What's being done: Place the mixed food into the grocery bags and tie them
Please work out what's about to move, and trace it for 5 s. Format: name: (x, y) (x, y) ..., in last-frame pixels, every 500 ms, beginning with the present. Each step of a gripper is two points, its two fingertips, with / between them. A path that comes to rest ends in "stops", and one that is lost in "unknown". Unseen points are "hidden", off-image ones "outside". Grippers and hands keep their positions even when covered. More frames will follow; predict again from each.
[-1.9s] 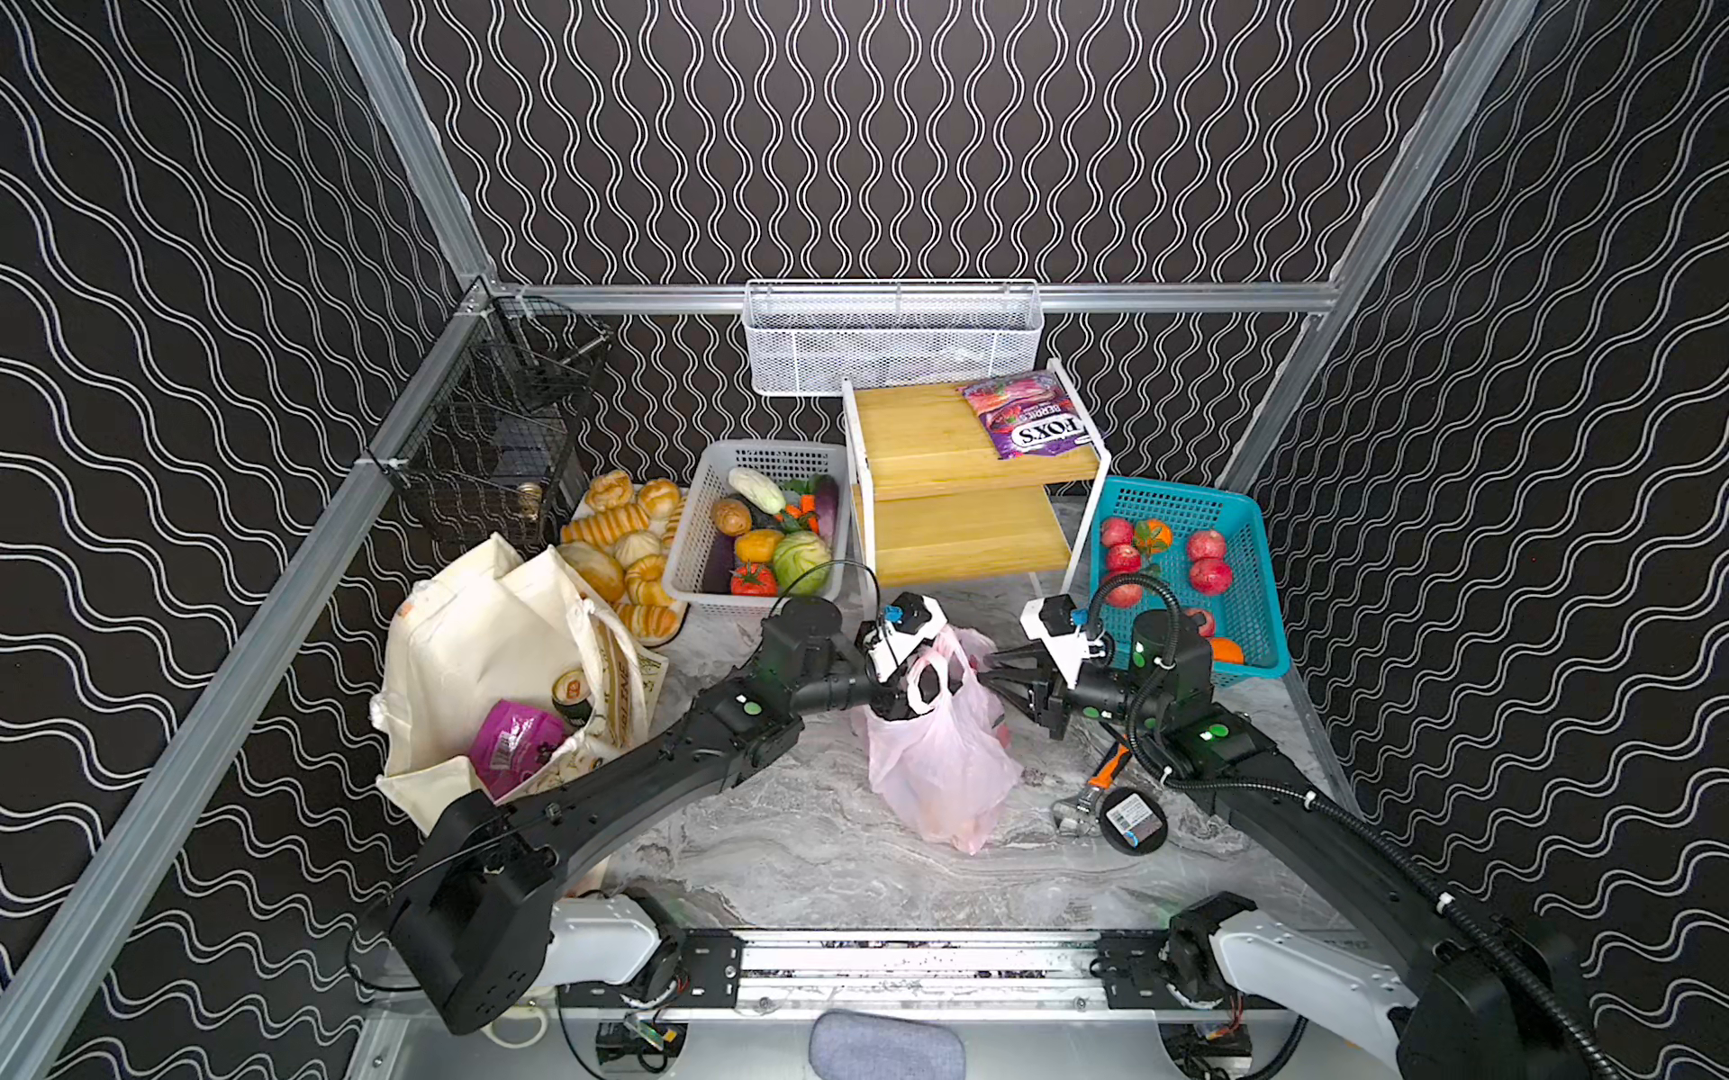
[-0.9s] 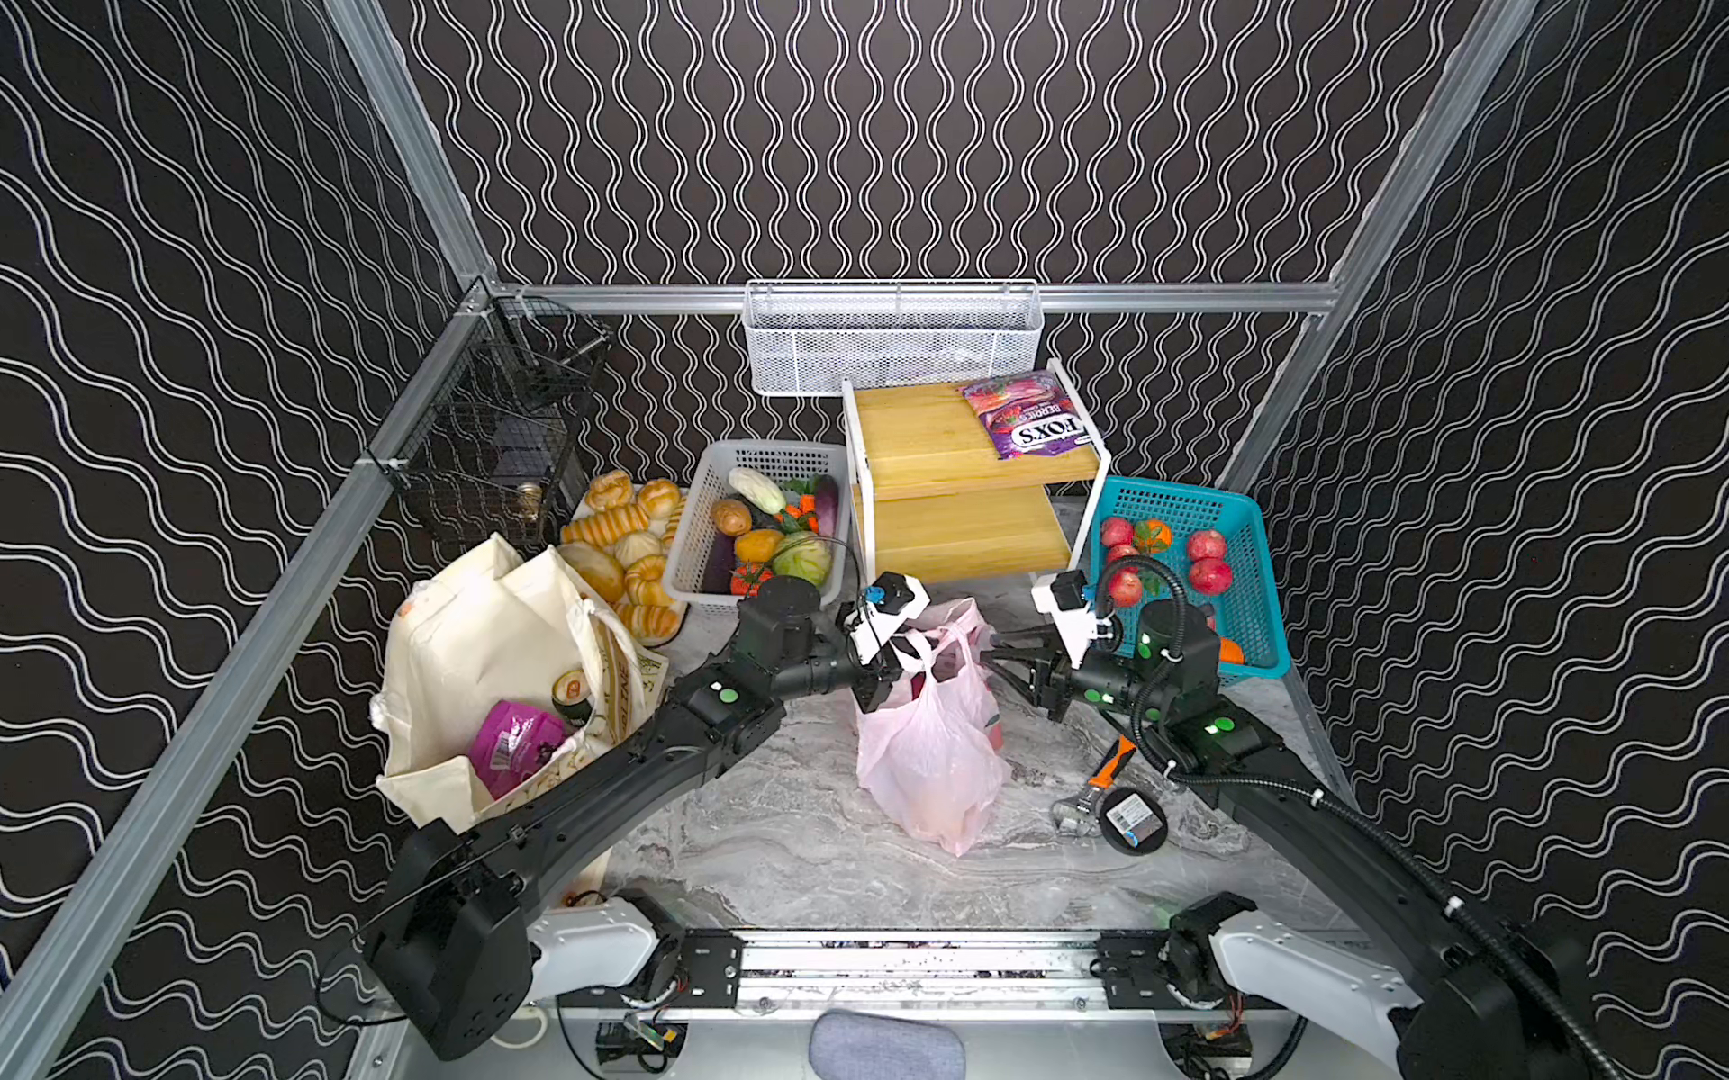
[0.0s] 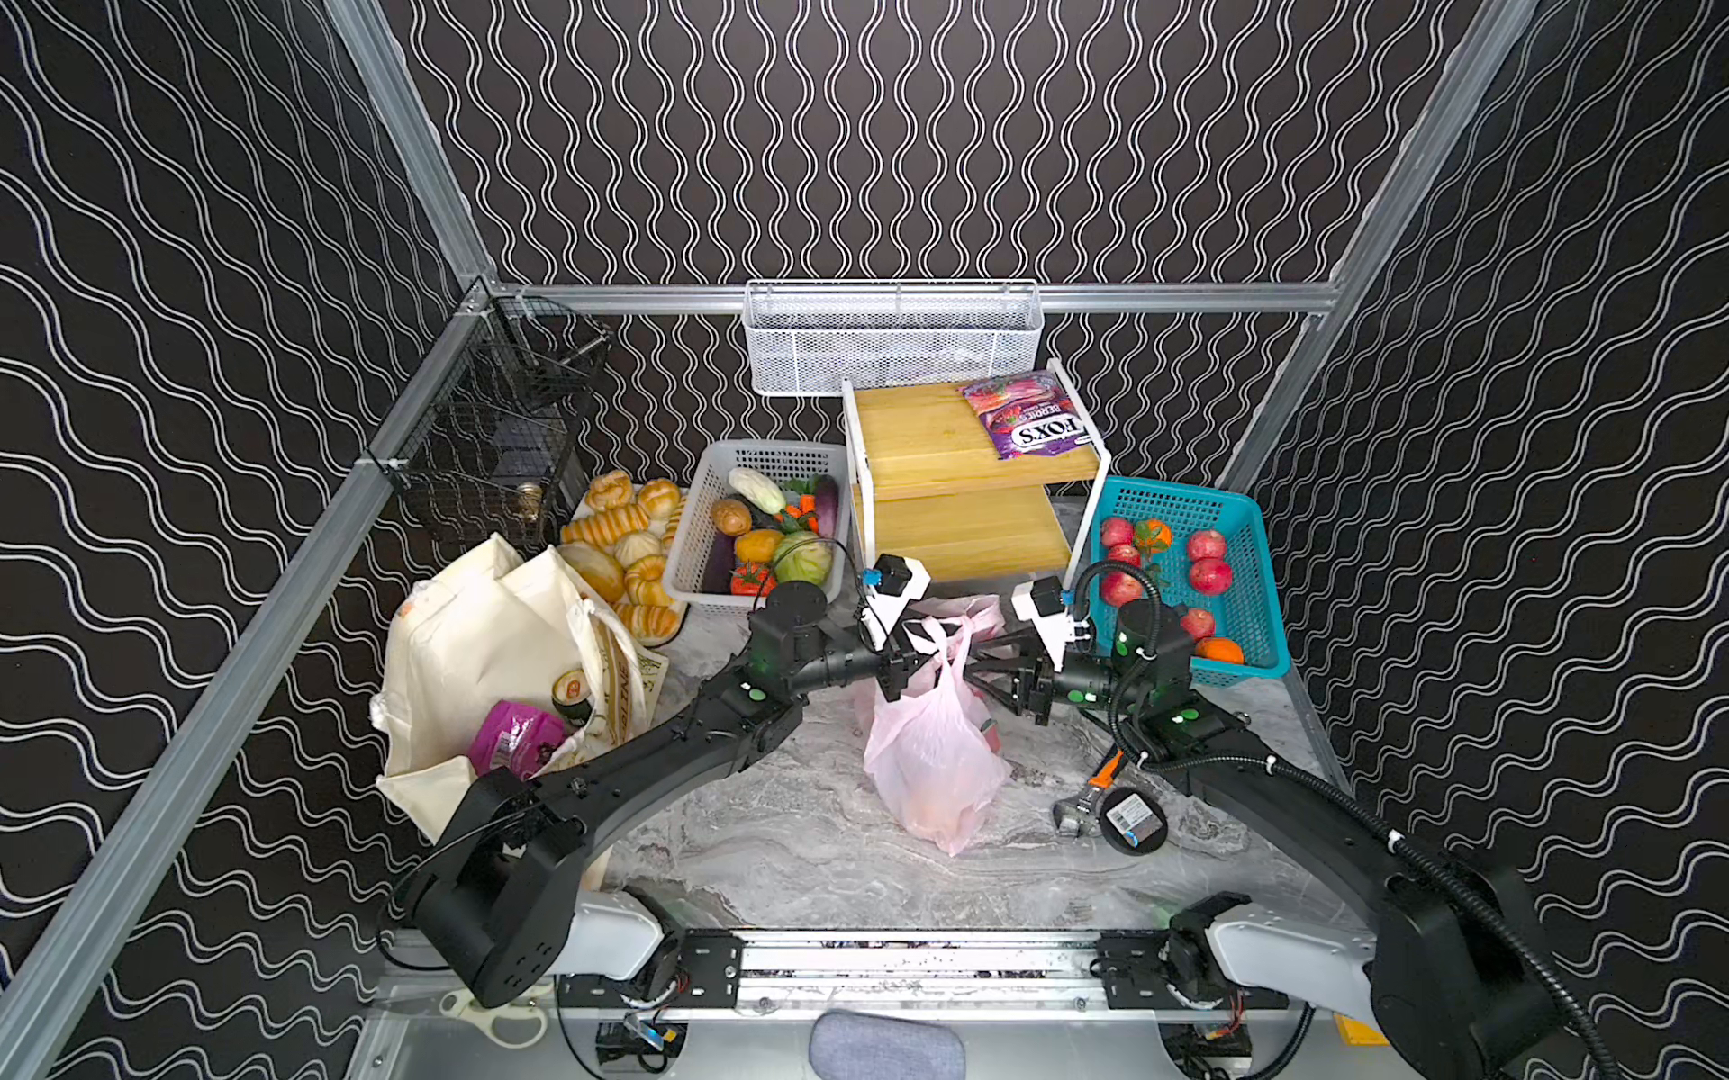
robot's left gripper: (961, 630)/(961, 631) (968, 635)/(969, 636) (963, 628)/(971, 642) (961, 640)/(961, 641) (967, 640)/(968, 641) (952, 629)/(967, 654) (935, 636)/(955, 670) (929, 619)/(954, 664) (957, 664)/(976, 679) (926, 638)/(926, 638) (881, 638)/(882, 638)
robot's right gripper: (960, 670)/(967, 651) (954, 653)/(958, 640) (964, 647)/(965, 646) (966, 654)/(971, 645) (970, 647)/(970, 647) (984, 644)/(986, 642) (987, 641)/(987, 641) (988, 638)/(989, 637) (987, 635)/(988, 635) (1000, 637)/(1001, 636) (1022, 640)/(1023, 640)

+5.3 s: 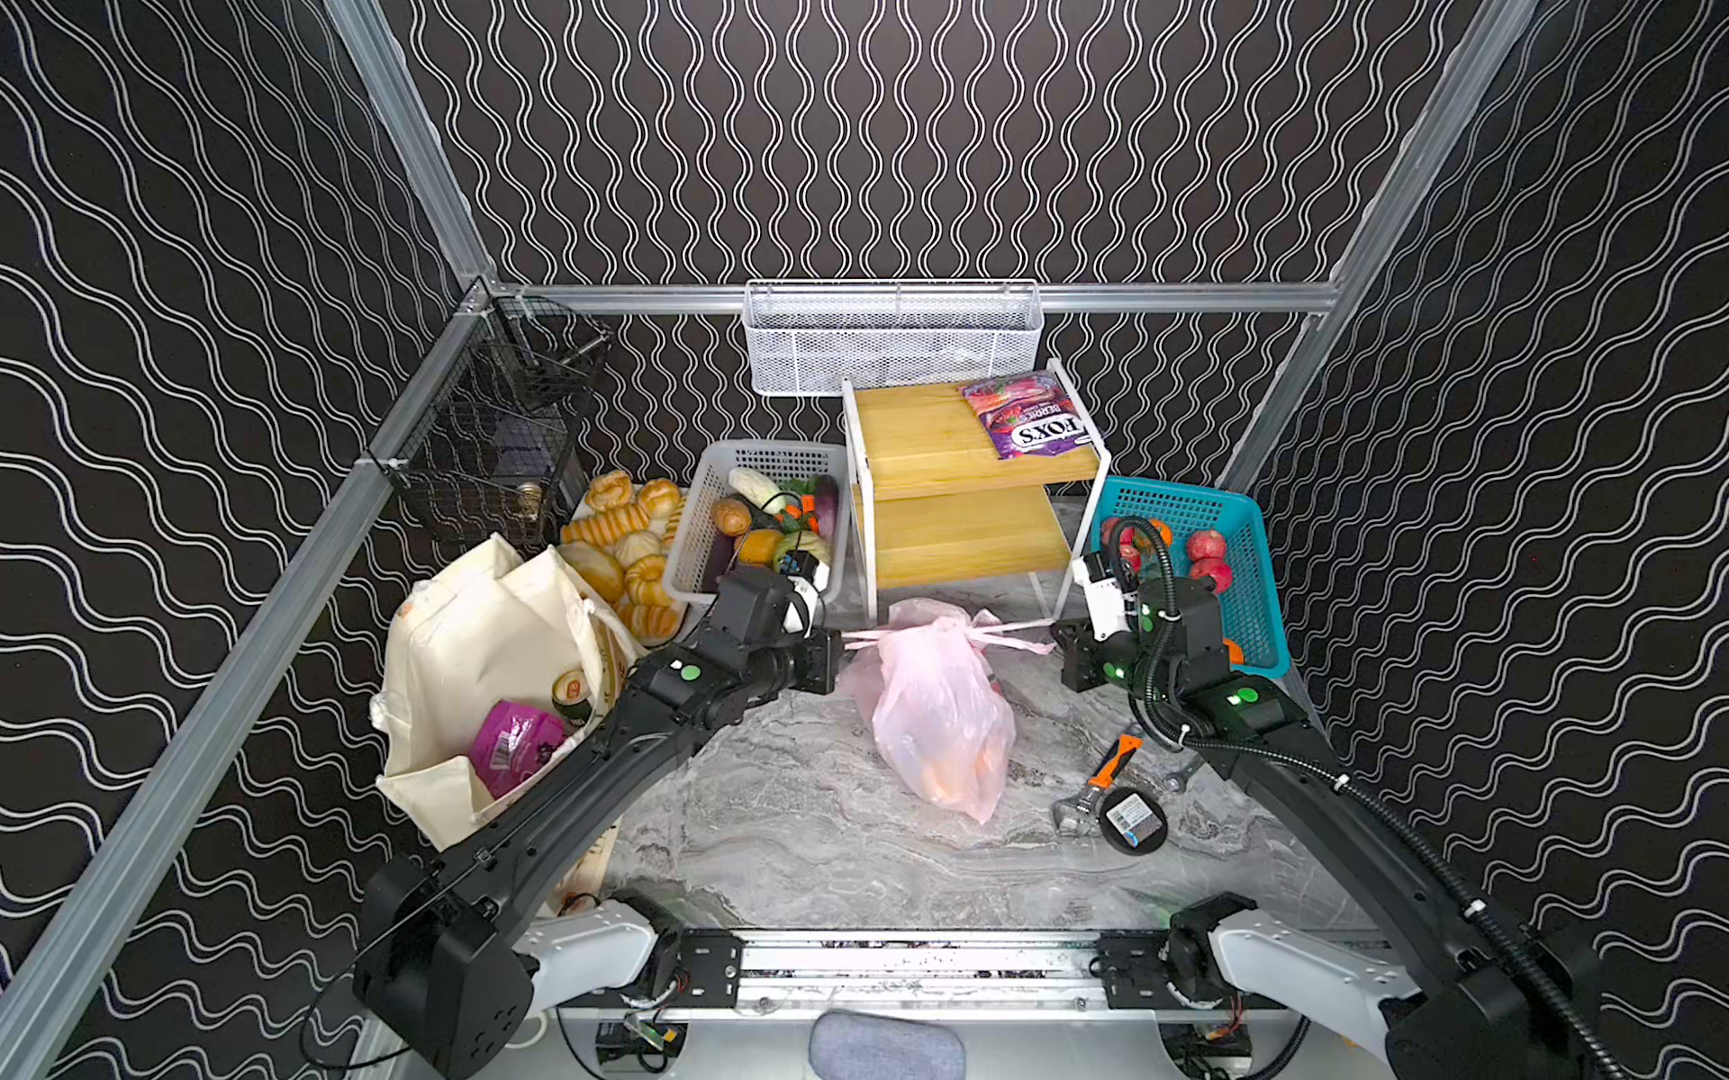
robot's left gripper: (840, 646)/(840, 646) (800, 678)/(801, 678) (782, 704)/(783, 704) (775, 713)/(776, 713) (762, 686)/(797, 685) (782, 681)/(828, 678) (789, 706)/(829, 697) (798, 679)/(817, 673) (804, 681)/(828, 665) (801, 670)/(802, 670) (770, 650)/(813, 641)
robot's right gripper: (1055, 627)/(1055, 627) (1070, 635)/(1071, 635) (1069, 670)/(1070, 670) (1073, 692)/(1074, 692) (1066, 648)/(1095, 654) (1054, 637)/(1090, 650) (1045, 665)/(1061, 672) (1052, 666)/(1053, 666) (1053, 662)/(1053, 663) (1053, 684)/(1054, 684) (1040, 649)/(1074, 656)

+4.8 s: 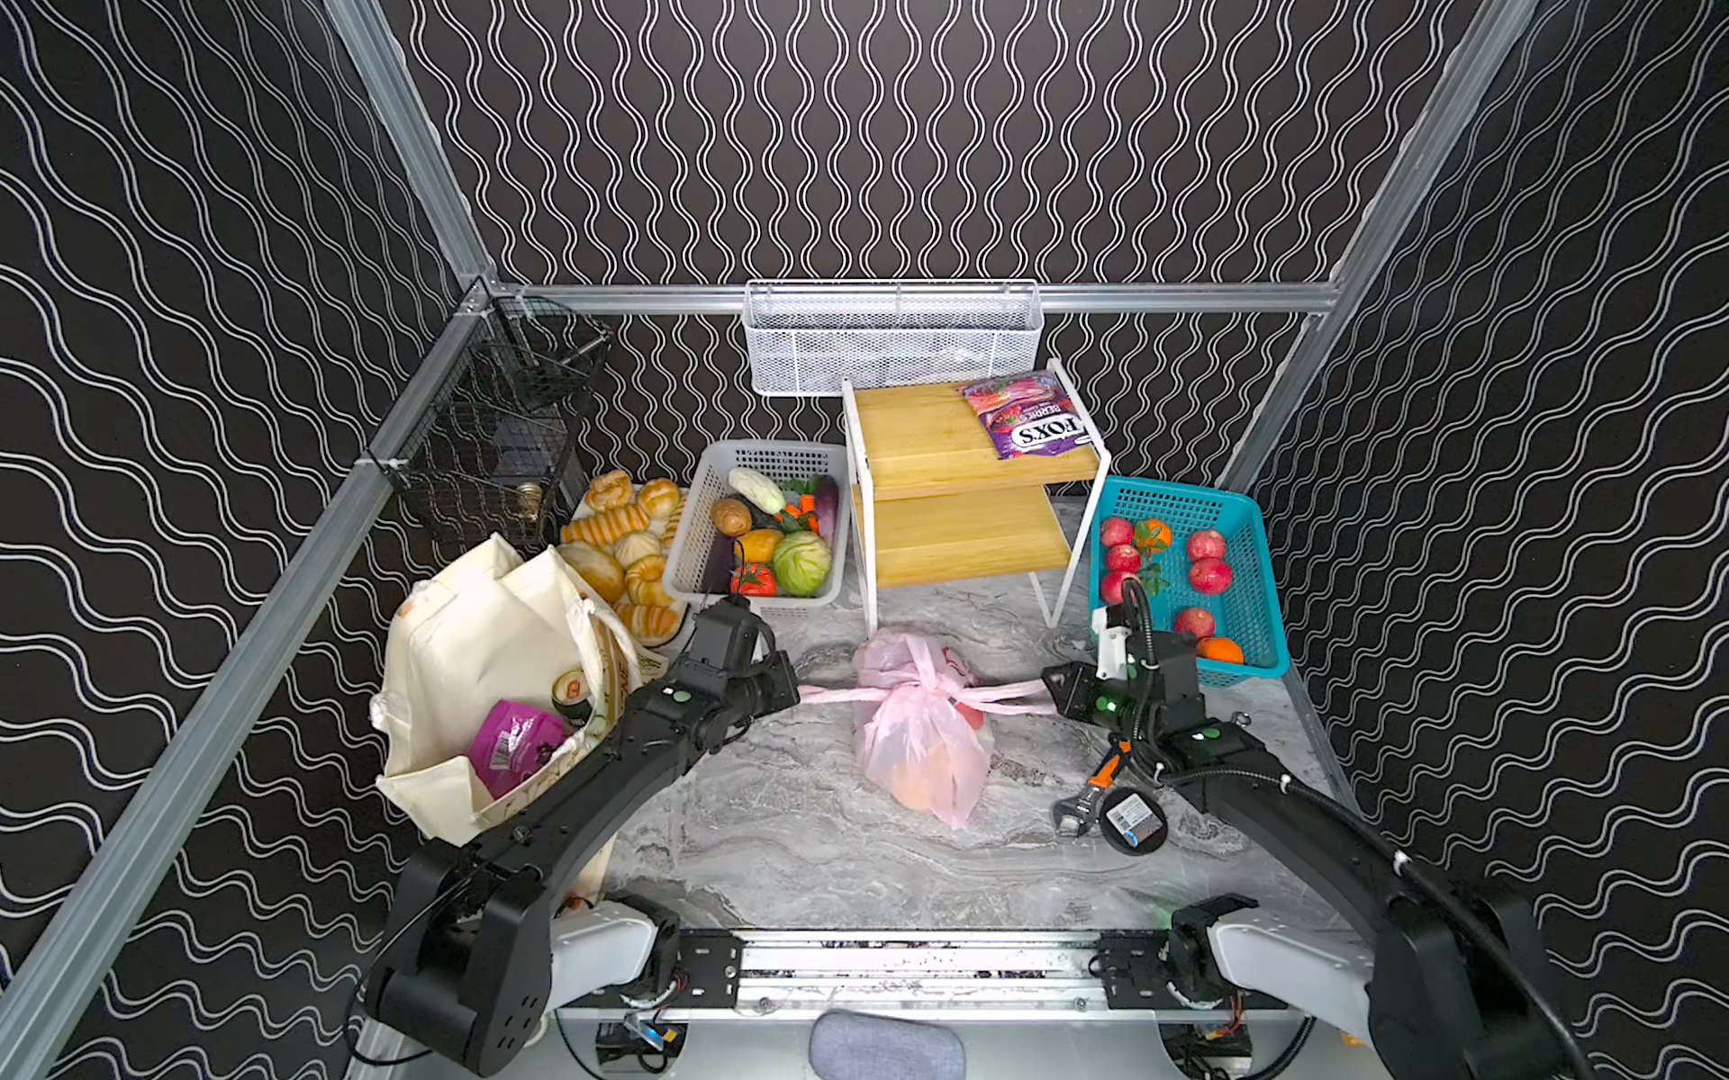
pink plastic bag of food: (924, 729) (925, 732) (927, 735) (927, 737) (919, 720) (849, 661) (659, 586) (497, 593) (460, 634) (516, 683) (528, 694)
robot's left gripper: (788, 678)/(794, 676) (841, 621)/(886, 633) (915, 659)/(974, 698) (910, 676)/(961, 712) (923, 687)/(928, 690) (866, 619)/(870, 622) (627, 522)/(632, 522) (466, 547)/(472, 547) (431, 596)/(436, 595) (542, 645)/(546, 644) (524, 672)/(525, 671)
robot's right gripper: (1044, 672)/(1055, 675) (1072, 636)/(1111, 647) (1059, 637)/(1096, 648) (1058, 636)/(1095, 646) (1060, 636)/(1097, 646) (1082, 634)/(1121, 646) (1071, 627)/(1109, 638) (1070, 624)/(1108, 634) stops

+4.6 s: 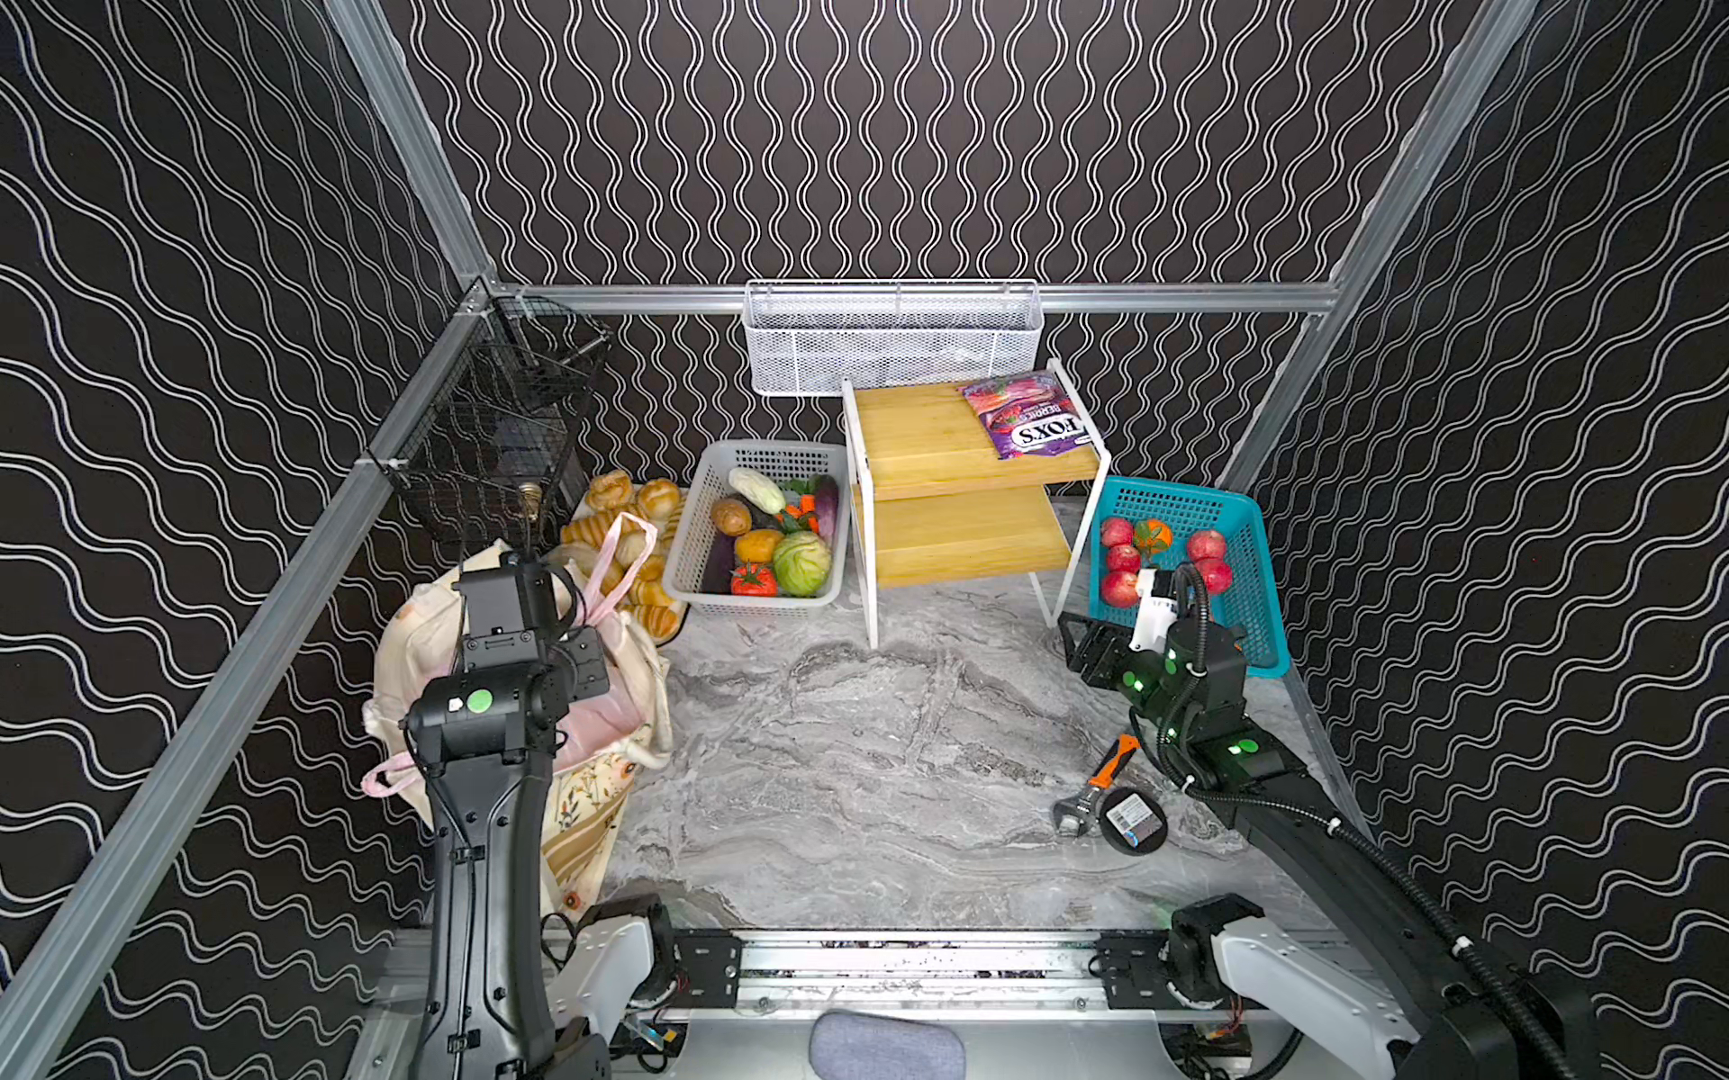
pink plastic bag of food: (530, 694) (527, 694) (525, 694) (524, 697) (527, 694) (521, 694) (521, 691) (500, 688) stops
robot's left gripper: (556, 659)/(560, 658) (505, 678)/(507, 677) (519, 702)/(539, 688) (516, 688)/(535, 675) (497, 679)/(530, 656) (664, 588)/(700, 585) (792, 705)/(832, 714) (671, 678)/(720, 672) (663, 667)/(717, 669) (663, 655)/(725, 656) (659, 649)/(723, 648)
robot's right gripper: (1063, 617)/(1100, 626) (1062, 617)/(1098, 627) (1060, 626)/(1097, 634) (1060, 626)/(1097, 634) (1060, 627)/(1097, 635) (1059, 624)/(1096, 633) (1073, 620)/(1117, 630) (1118, 630)/(1177, 642) (1143, 644)/(1201, 656) (1134, 652)/(1201, 666) (1141, 629)/(1209, 647)

